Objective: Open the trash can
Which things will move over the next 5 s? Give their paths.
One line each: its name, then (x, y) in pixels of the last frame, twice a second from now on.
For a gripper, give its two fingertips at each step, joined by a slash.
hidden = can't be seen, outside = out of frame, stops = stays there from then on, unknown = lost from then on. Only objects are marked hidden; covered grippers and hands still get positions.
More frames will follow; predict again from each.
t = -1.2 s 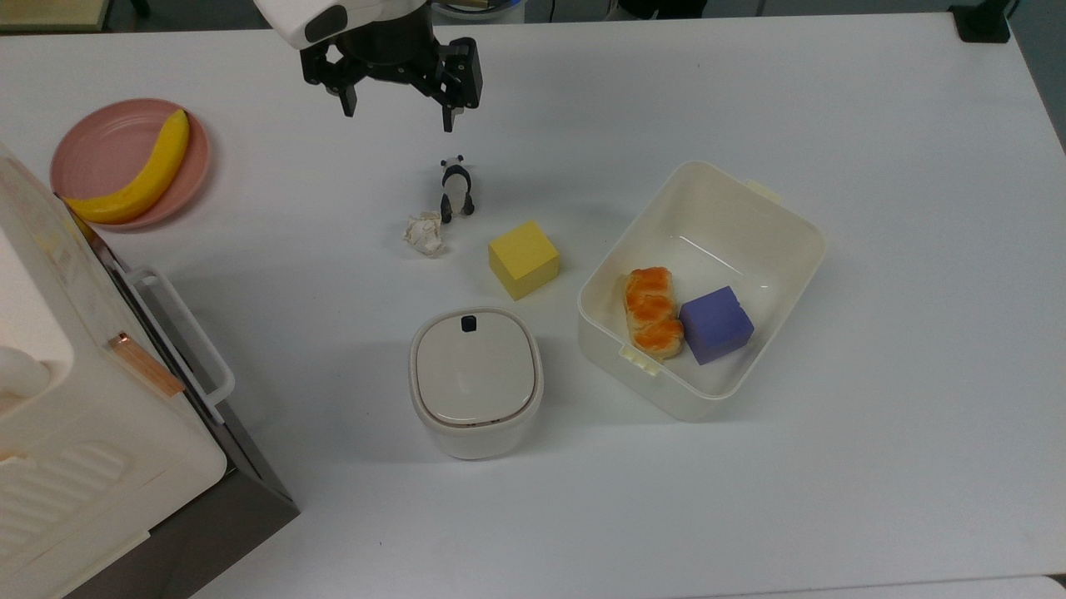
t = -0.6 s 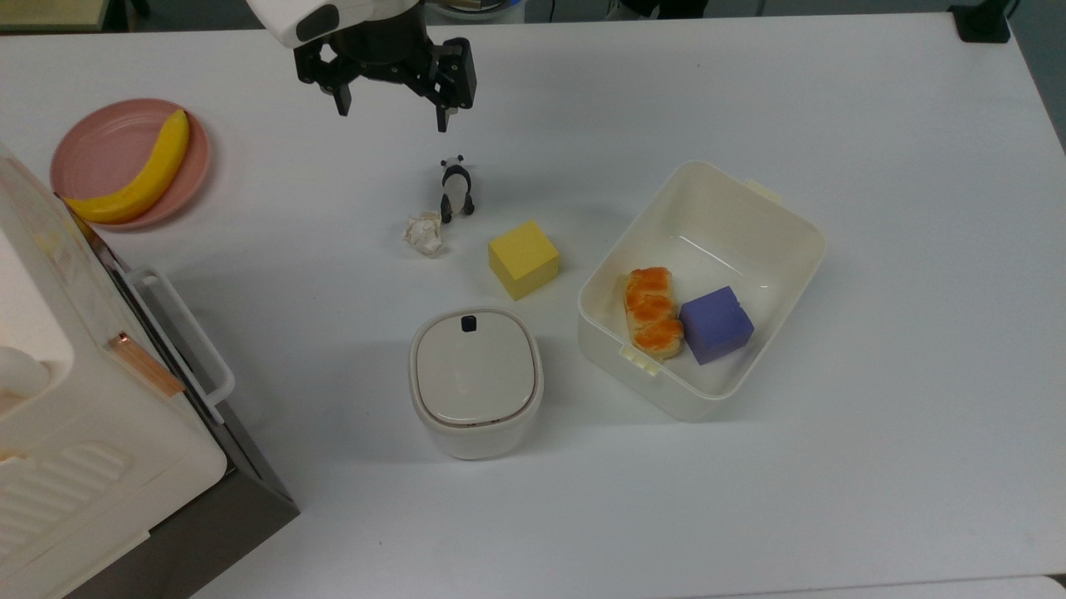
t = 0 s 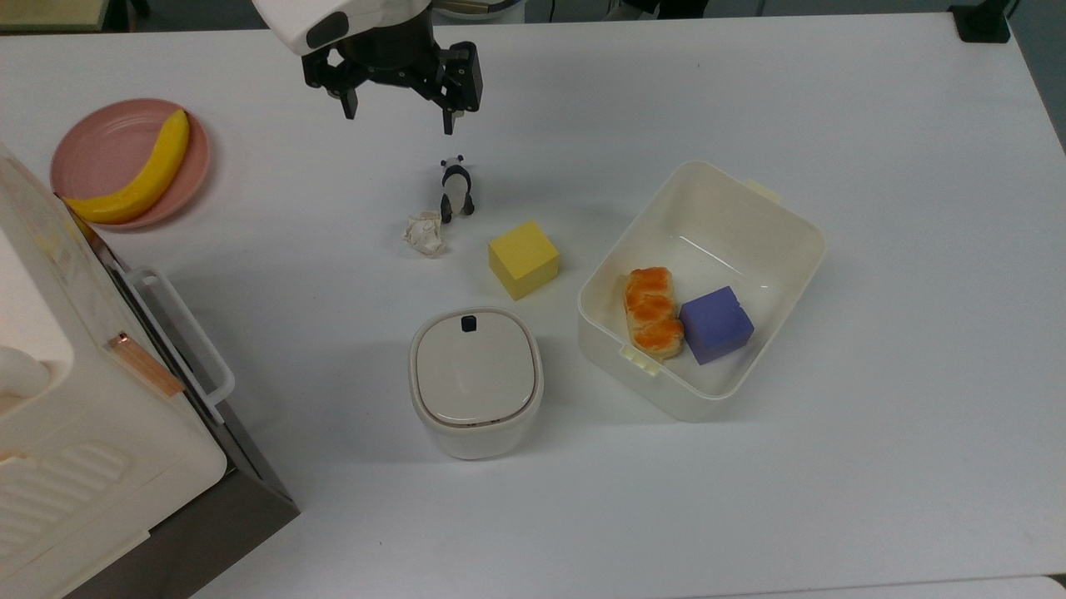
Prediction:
gripper: (359, 115)/(448, 128) (383, 133)/(469, 137) (405, 151)/(488, 132) (442, 193)/(519, 170) (440, 193)/(516, 170) (437, 192)/(514, 169) (435, 188)/(508, 171) (420, 176)/(477, 168) (430, 223)/(457, 223) (439, 299)/(455, 300) (455, 335)/(470, 335)

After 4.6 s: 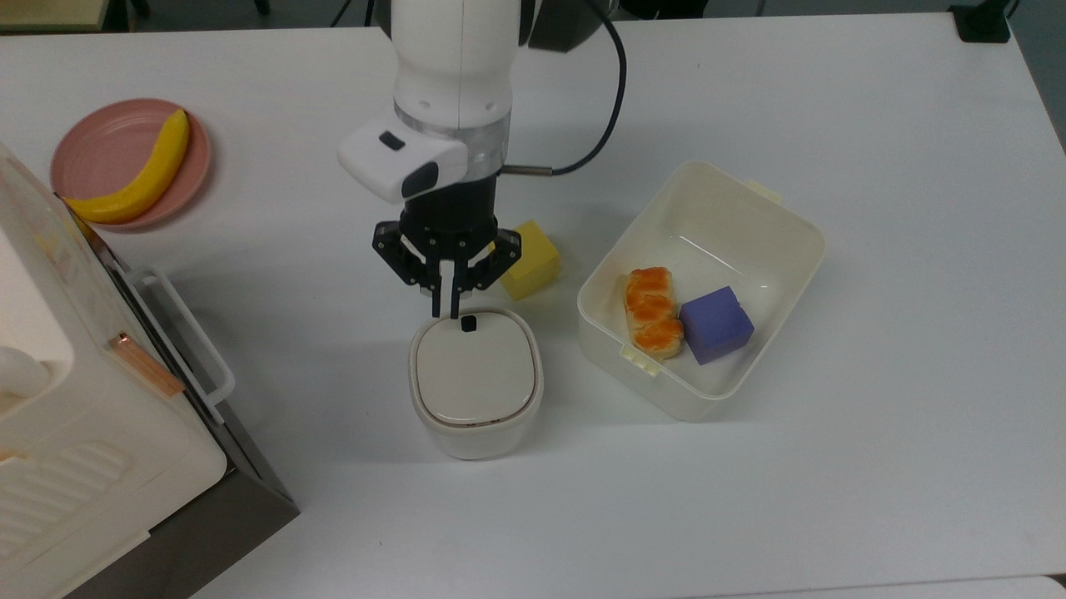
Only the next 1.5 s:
gripper: (440, 308)/(456, 309) (458, 335)/(472, 336) (454, 332)/(469, 333) (371, 200)/(437, 214)

